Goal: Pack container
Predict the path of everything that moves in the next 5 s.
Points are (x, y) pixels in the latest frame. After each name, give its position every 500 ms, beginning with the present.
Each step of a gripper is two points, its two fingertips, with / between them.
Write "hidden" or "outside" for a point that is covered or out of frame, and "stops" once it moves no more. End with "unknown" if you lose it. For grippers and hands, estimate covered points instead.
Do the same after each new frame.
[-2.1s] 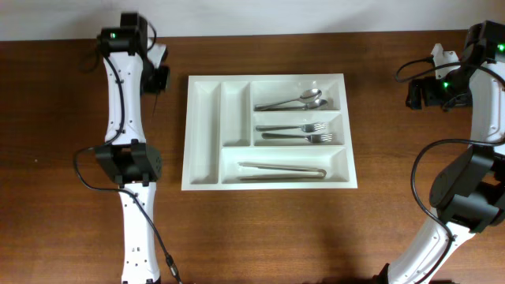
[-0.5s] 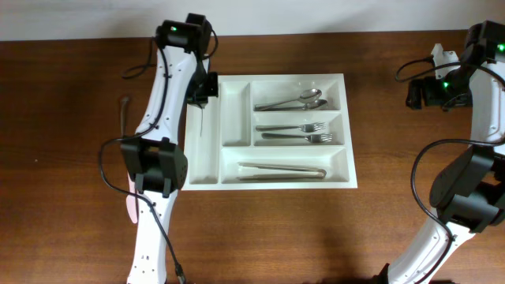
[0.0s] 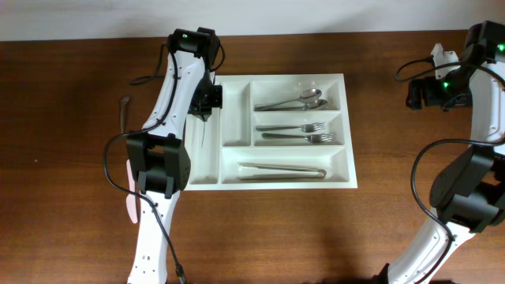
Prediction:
robot's left gripper: (207, 119)/(207, 119) (204, 117)/(209, 117) (177, 98)/(203, 100) (105, 104)/(138, 102) (99, 110)/(131, 105) (108, 114)/(138, 110) (111, 115)/(139, 111) (113, 115)/(141, 111) (115, 118)/(143, 114) (123, 117)/(141, 114) (119, 118)/(131, 115)

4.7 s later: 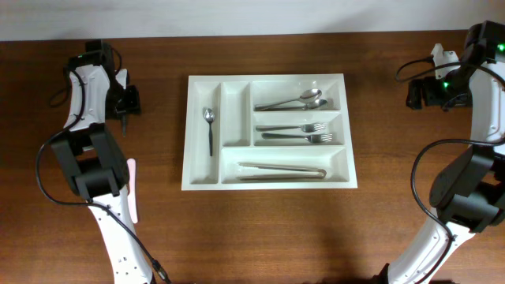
small steel teaspoon: (124, 114) (123, 113) (123, 111) (141, 98) (181, 88) (204, 106) (209, 121) (208, 129) (208, 136) stops
robot's left gripper: (122, 117)/(139, 114) (121, 118)/(127, 116) (126, 118)/(126, 118) (135, 100)/(135, 100) (188, 90)/(188, 90) (212, 115)/(212, 115) (210, 118)/(210, 118) (199, 119)/(213, 117) (150, 105)/(183, 100) (102, 117)/(145, 111) (105, 180)/(145, 171)

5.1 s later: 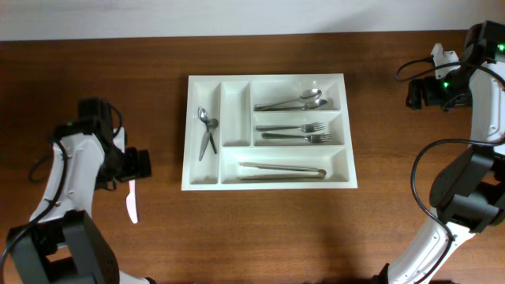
pink plastic knife: (132, 192) (132, 192) (132, 192) (140, 189) (145, 144) (182, 107) (236, 104) (237, 113) (235, 118) stops
robot's left gripper: (108, 185)/(147, 175) (117, 190)/(153, 180) (123, 191)/(158, 181) (138, 182)/(141, 181) (133, 161)/(135, 160) (192, 89)/(195, 89) (238, 99)/(241, 99) (238, 102)/(242, 102) (229, 101)/(249, 103) (162, 65)/(206, 70) (106, 120)/(162, 124)

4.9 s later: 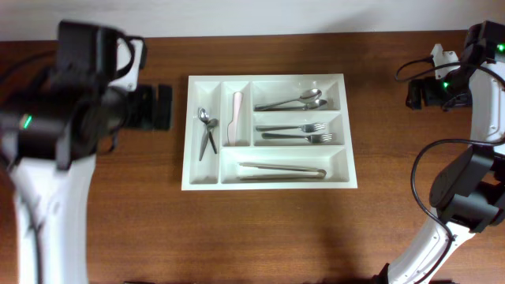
robot's left gripper: (114, 104)/(168, 108) (82, 203)/(142, 203) (98, 247)/(150, 237) (107, 176)/(160, 178) (110, 190)/(157, 187) (118, 187)/(164, 188) (122, 182)/(166, 182) stops
robot's right gripper: (408, 103)/(445, 101) (408, 103)/(445, 101) (408, 103)/(445, 101) (408, 103)/(445, 101) (408, 103)/(445, 101) (408, 103)/(445, 101) (408, 103)/(445, 101) (408, 103)/(445, 101) (408, 103)/(445, 101) (408, 103)/(445, 101) (432, 81)/(477, 76)

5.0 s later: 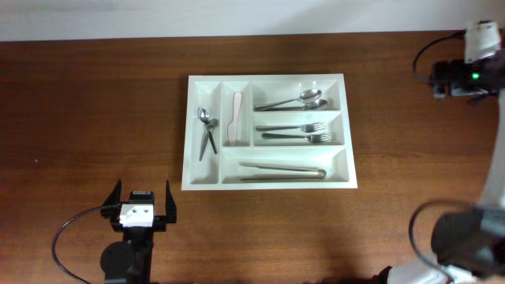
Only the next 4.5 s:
robot's right gripper: (434, 79)/(480, 74) (461, 87)/outside (387, 164)/(455, 143) (343, 196)/(392, 169) (351, 173)/(399, 158) (351, 175)/(395, 163) stops

